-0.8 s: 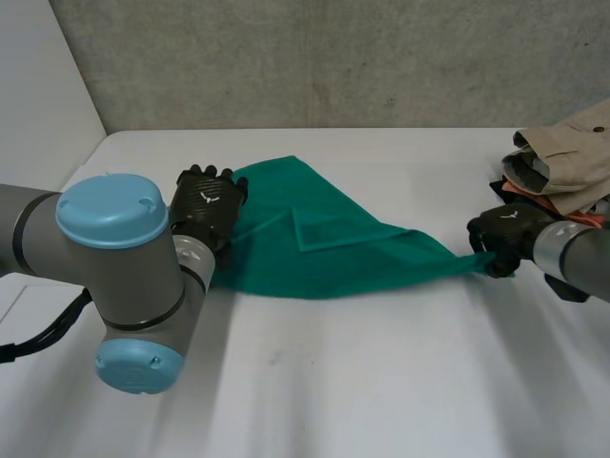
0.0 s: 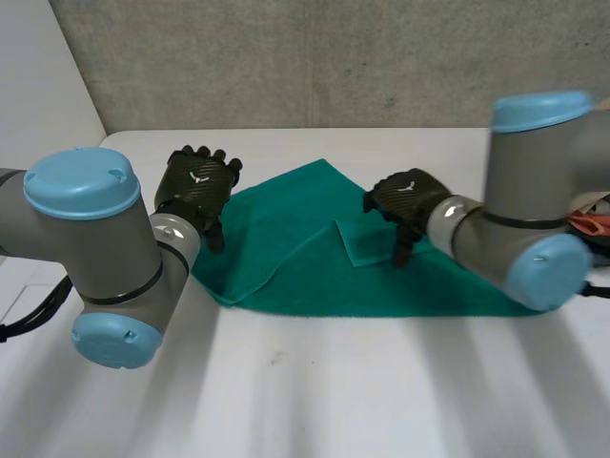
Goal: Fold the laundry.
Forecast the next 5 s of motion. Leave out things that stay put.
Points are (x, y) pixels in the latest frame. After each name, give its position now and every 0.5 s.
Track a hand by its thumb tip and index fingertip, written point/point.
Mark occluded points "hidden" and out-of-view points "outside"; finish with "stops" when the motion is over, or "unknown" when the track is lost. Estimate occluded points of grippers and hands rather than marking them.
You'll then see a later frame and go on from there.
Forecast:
green towel: (349, 254) (349, 254) (349, 254) (349, 254) (346, 240) (334, 235) (321, 233) (308, 234) (309, 218) (313, 208) (323, 217)
left black robot hand: (216, 249)/(235, 166) (217, 248)/(236, 163) (212, 246)/(231, 161) (217, 248)/(236, 164) (208, 246)/(227, 166) (180, 219)/(195, 159) (148, 186)/(159, 150) (125, 160)/(134, 139) (137, 194)/(147, 172) (147, 220)/(158, 196) (144, 215)/(156, 191)
right black robot hand: (400, 263)/(367, 208) (384, 245)/(366, 215) (380, 216)/(366, 188) (367, 249)/(360, 202) (358, 178)/(348, 151) (400, 162)/(389, 141) (454, 166)/(445, 146) (484, 171)/(475, 153) (474, 214)/(463, 196) (462, 258)/(448, 235) (449, 293)/(426, 253)

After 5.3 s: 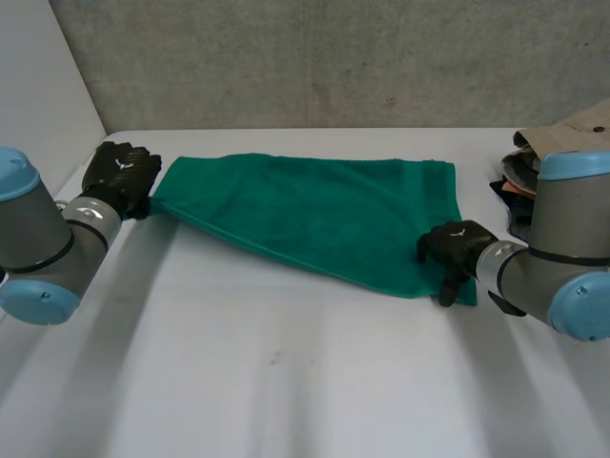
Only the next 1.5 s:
green towel: (323, 218) (319, 216) (307, 237) (316, 267)
left black robot hand: (141, 214)/(152, 191) (136, 227)/(149, 202) (123, 265)/(147, 234) (136, 207)/(157, 187)
right black robot hand: (445, 302)/(421, 260) (449, 288)/(432, 260) (487, 281)/(467, 264) (504, 239)/(483, 223)

